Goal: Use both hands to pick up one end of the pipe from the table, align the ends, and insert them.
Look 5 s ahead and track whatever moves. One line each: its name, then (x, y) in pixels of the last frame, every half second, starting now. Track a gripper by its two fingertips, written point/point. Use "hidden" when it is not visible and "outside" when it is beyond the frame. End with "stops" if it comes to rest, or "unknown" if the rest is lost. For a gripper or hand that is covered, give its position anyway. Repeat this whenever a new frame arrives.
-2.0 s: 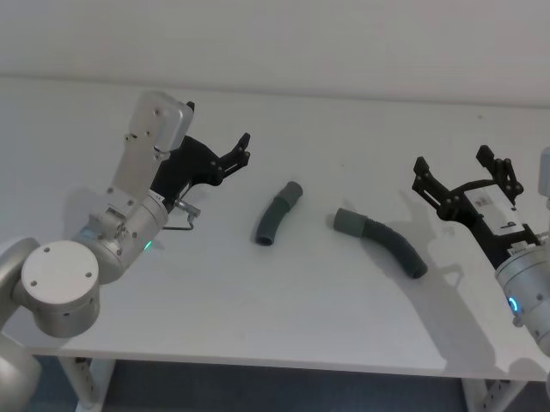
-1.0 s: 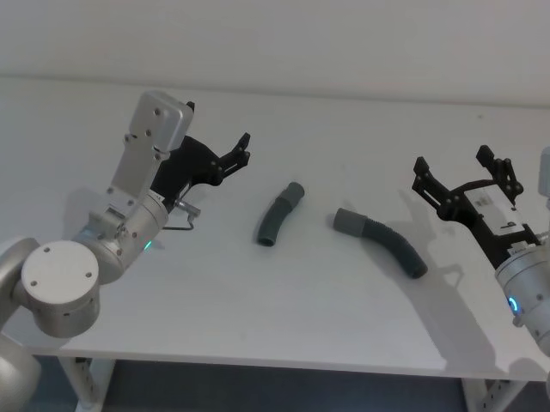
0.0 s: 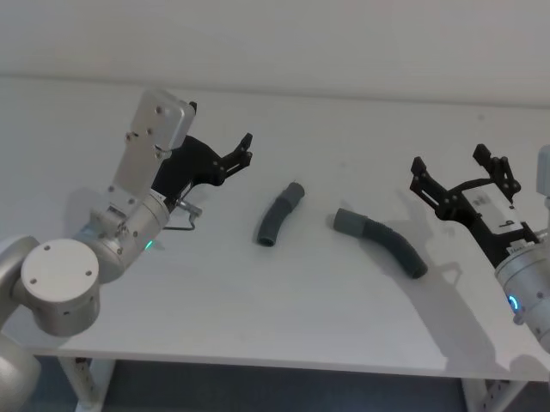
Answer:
robot's left gripper: (197, 106)/(250, 138) (225, 112)/(276, 141) (250, 129)/(300, 151) (257, 160)/(305, 182) (260, 175)/(305, 201) (261, 175)/(304, 202) (263, 174)/(305, 202) (265, 177)/(307, 206) (263, 186)/(305, 212) (260, 190)/(303, 214) (262, 193)/(297, 212)
robot's right gripper: (417, 160)/(476, 147) (399, 167)/(452, 142) (393, 192)/(435, 157) (391, 207)/(428, 171) (385, 218)/(421, 183) (375, 232)/(409, 198) (366, 244)/(400, 209) (362, 249)/(395, 216) (361, 248)/(394, 215) (361, 246)/(395, 214) (366, 240)/(389, 218)

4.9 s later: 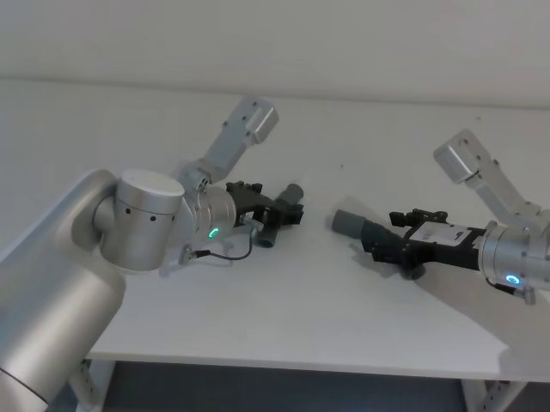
gray hose with white connector: (279, 212) (277, 209) (275, 208) (279, 198) (287, 183) (296, 170) (307, 169) (308, 174) (296, 185) (285, 194) (291, 185)
gray hose with wide socket: (379, 239) (381, 239) (381, 239) (388, 229) (401, 212) (412, 196) (414, 184) (423, 175) (437, 184) (451, 203) (441, 191)
robot's left gripper: (261, 192)/(298, 213) (263, 195)/(295, 212) (265, 197)/(292, 212) (268, 191)/(290, 205) (287, 156)/(302, 167) (298, 152)/(313, 164) (315, 151)/(329, 165) (327, 157)/(336, 176) (317, 172)/(321, 194) (305, 182)/(304, 205) (316, 171)/(317, 194)
robot's right gripper: (364, 242)/(390, 217) (374, 234)/(383, 225) (374, 233)/(383, 225) (382, 216)/(391, 208) (401, 195)/(411, 187) (406, 192)/(416, 184) (409, 178)/(419, 169) (419, 173)/(429, 160) (437, 188)/(445, 173) (455, 211)/(462, 195) (444, 195)/(451, 179)

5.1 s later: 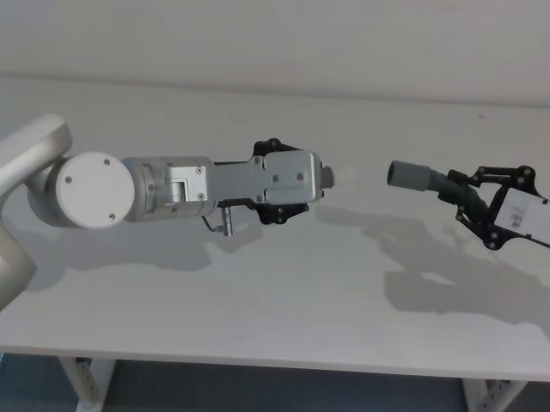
gray hose with white connector: (293, 183) (312, 168) (289, 180) (274, 181) (273, 173) (277, 166) stops
gray hose with wide socket: (438, 187) (429, 177) (439, 172) (440, 174) (433, 185) (423, 189) (410, 184) (398, 179) (391, 176) stops
robot's left gripper: (320, 168)/(321, 191) (337, 150)/(339, 174) (316, 164)/(316, 190) (296, 174)/(293, 199) (301, 161)/(296, 186) (304, 156)/(299, 181) stops
robot's right gripper: (440, 192)/(448, 175) (430, 182)/(438, 165) (440, 177)/(448, 160) (443, 178)/(450, 161) (435, 193)/(442, 176) (426, 196)/(432, 178) (412, 191)/(419, 174) (399, 187)/(406, 169) (392, 184)/(399, 166) (391, 181)/(397, 163) (390, 180)/(397, 162)

